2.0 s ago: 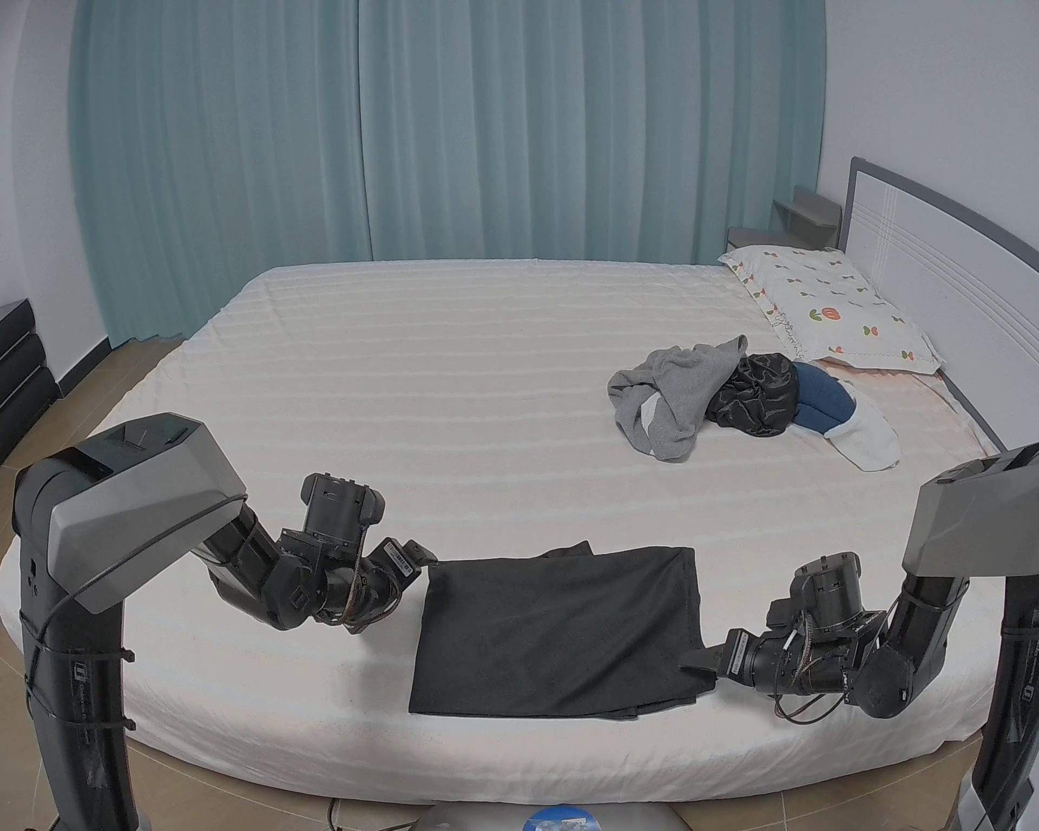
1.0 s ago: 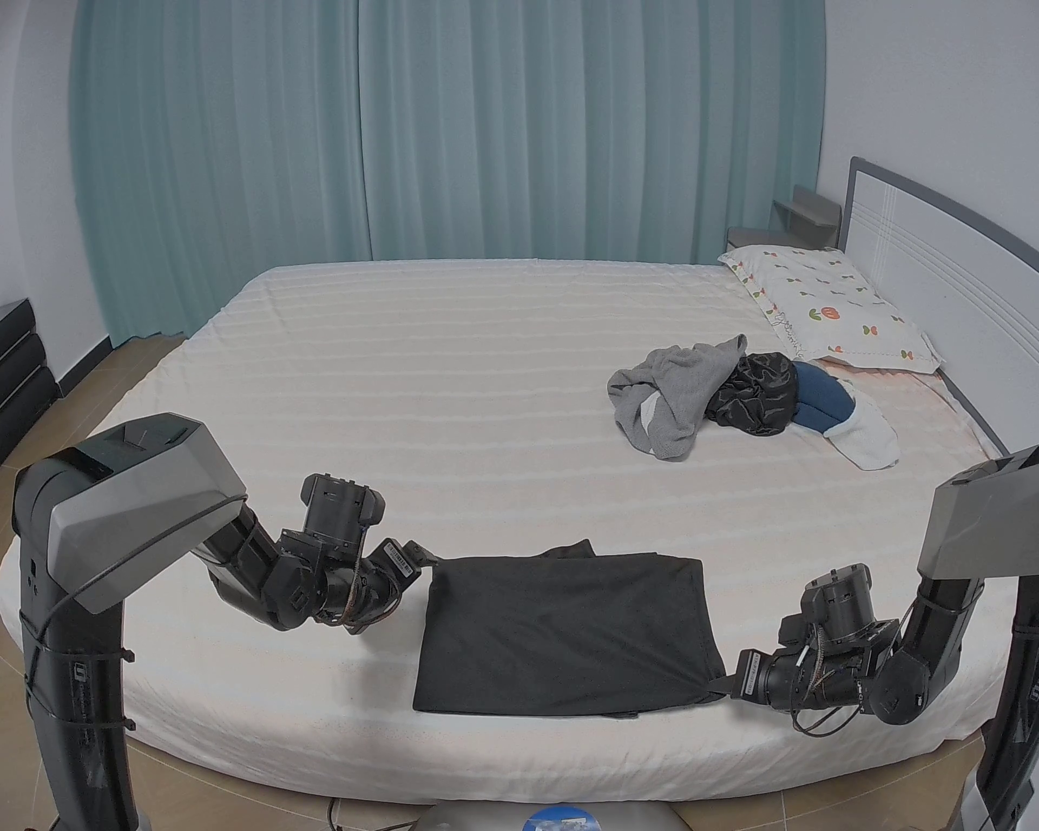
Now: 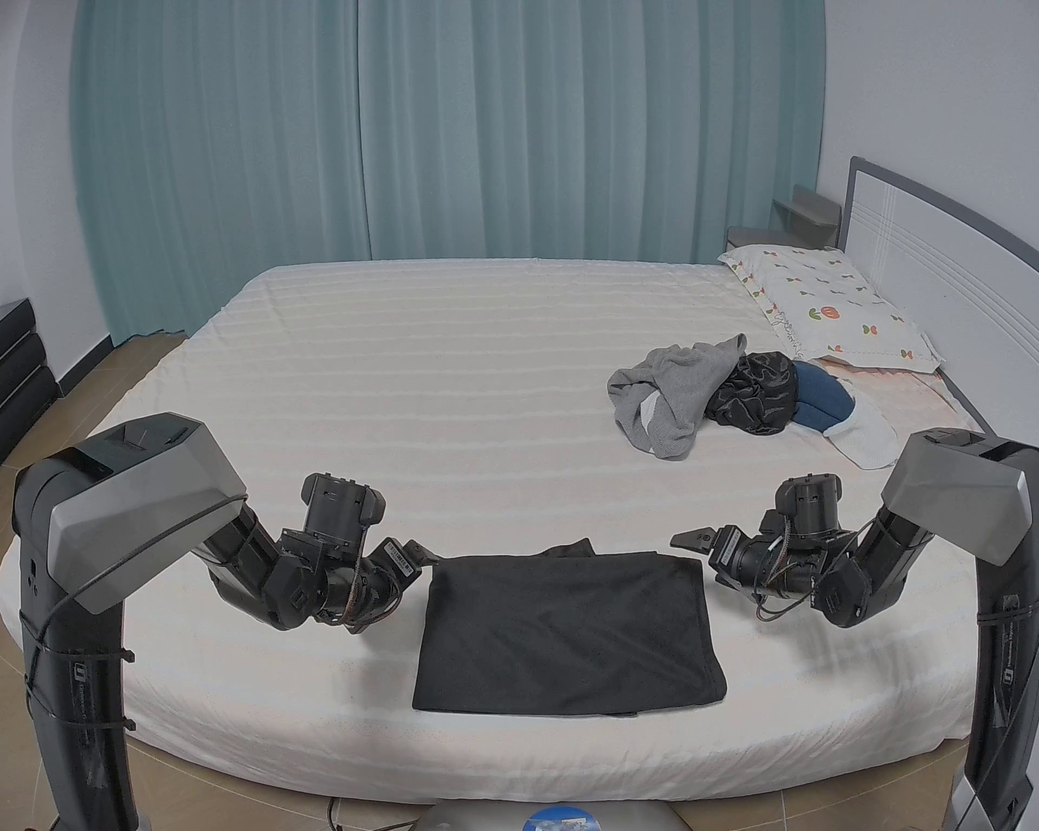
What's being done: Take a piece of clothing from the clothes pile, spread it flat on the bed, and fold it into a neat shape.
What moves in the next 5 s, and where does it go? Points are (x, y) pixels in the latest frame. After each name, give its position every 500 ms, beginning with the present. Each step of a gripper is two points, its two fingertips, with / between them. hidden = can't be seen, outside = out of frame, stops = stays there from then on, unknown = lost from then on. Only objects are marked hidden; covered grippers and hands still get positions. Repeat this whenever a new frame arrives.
robot's left gripper: (383, 610)/(433, 562) (383, 610)/(434, 562) (384, 610)/(435, 562) (384, 610)/(435, 561) (389, 613)/(440, 564) (403, 614)/(460, 586) (418, 622)/(477, 603) (443, 617)/(458, 612) (439, 618)/(443, 616) (432, 615)/(436, 613) (430, 610)/(435, 607)
robot's right gripper: (676, 534)/(719, 570) (686, 546)/(688, 548) (694, 542)/(697, 544) (698, 542)/(703, 547) (705, 534)/(743, 577) (727, 560)/(757, 608) (726, 565)/(755, 614) stops

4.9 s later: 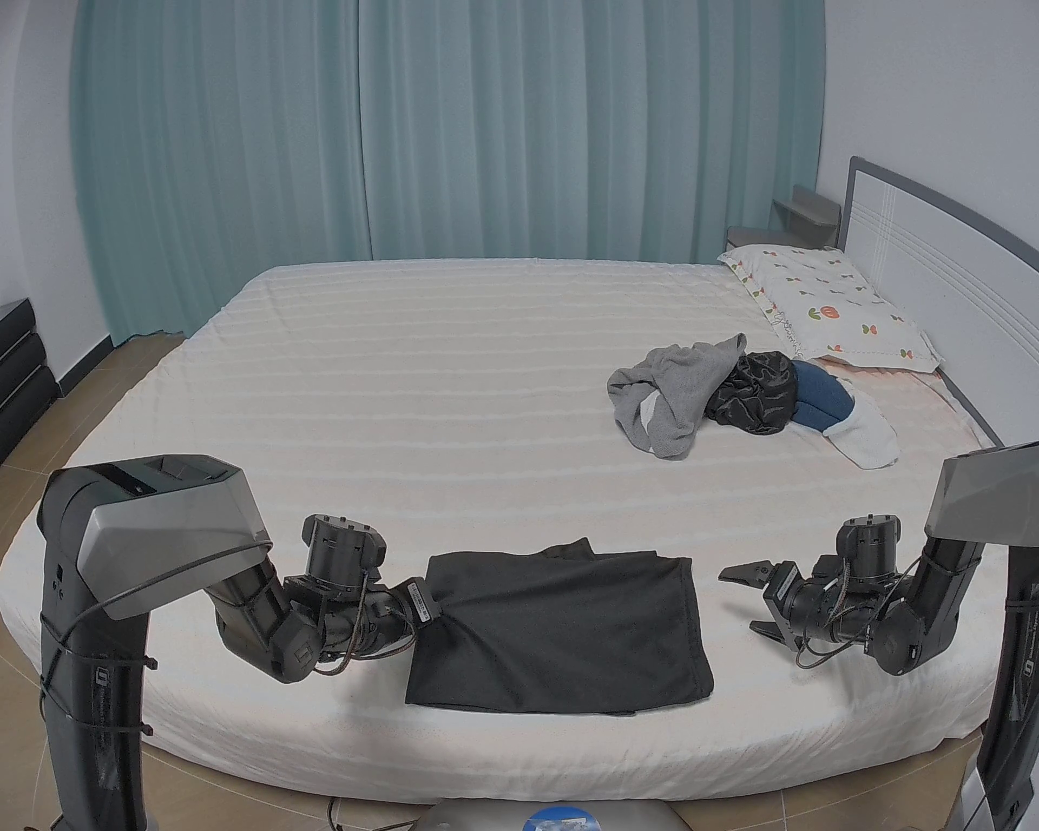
robot's left gripper: (430, 610)/(435, 608) (428, 606)/(432, 603) (421, 605)/(425, 602) (419, 606)/(423, 604) (415, 608)/(419, 605) (414, 611)/(418, 609) (414, 617)/(422, 612) (386, 628)/(443, 591) (356, 596)/(411, 549) (248, 515)/(310, 459) (82, 501)/(149, 465)
robot's right gripper: (724, 568)/(753, 617) (724, 569)/(753, 617) (725, 567)/(753, 615) (724, 568)/(753, 616) (724, 568)/(753, 617) (724, 569)/(753, 617) (724, 570)/(752, 618) (722, 572)/(752, 619) (729, 573)/(768, 609) (817, 483)/(862, 511) (922, 545)/(965, 537)

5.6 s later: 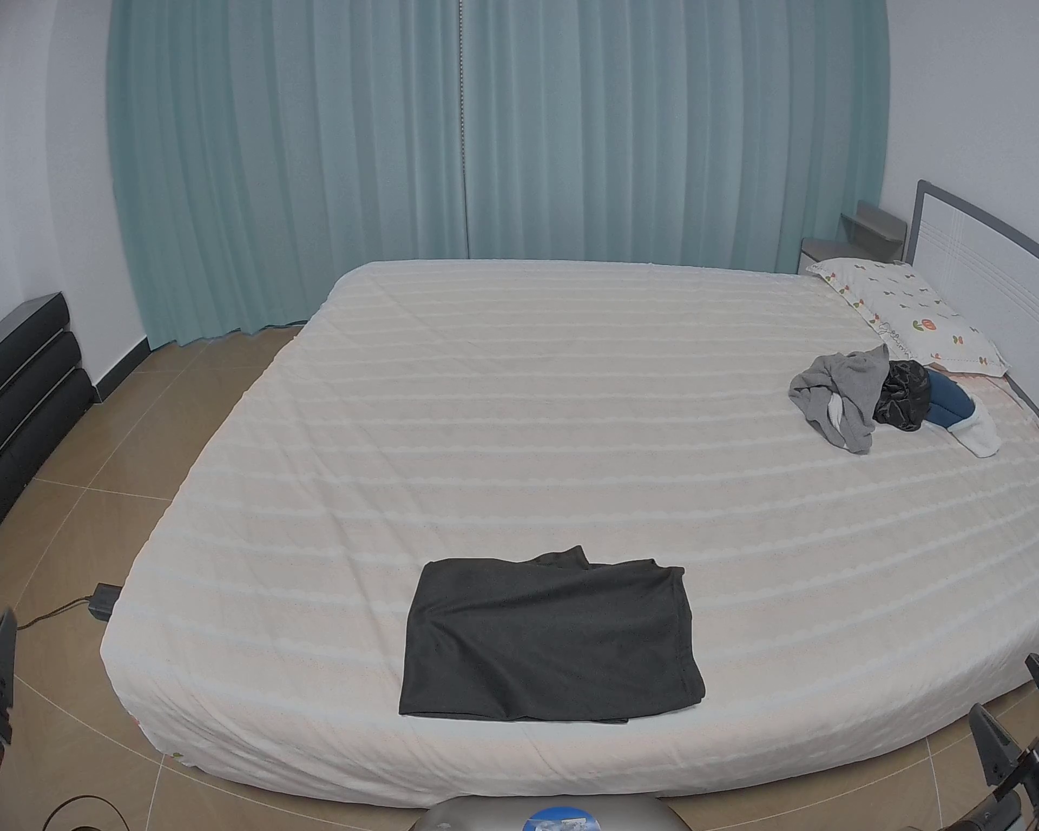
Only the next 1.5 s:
robot's left gripper: outside/(11, 608) outside/(14, 652) (22, 680)/(86, 702) (37, 686)/(105, 716)
robot's right gripper: (981, 696)/(1032, 651) (1006, 670)/outside (997, 676)/outside (996, 678)/outside

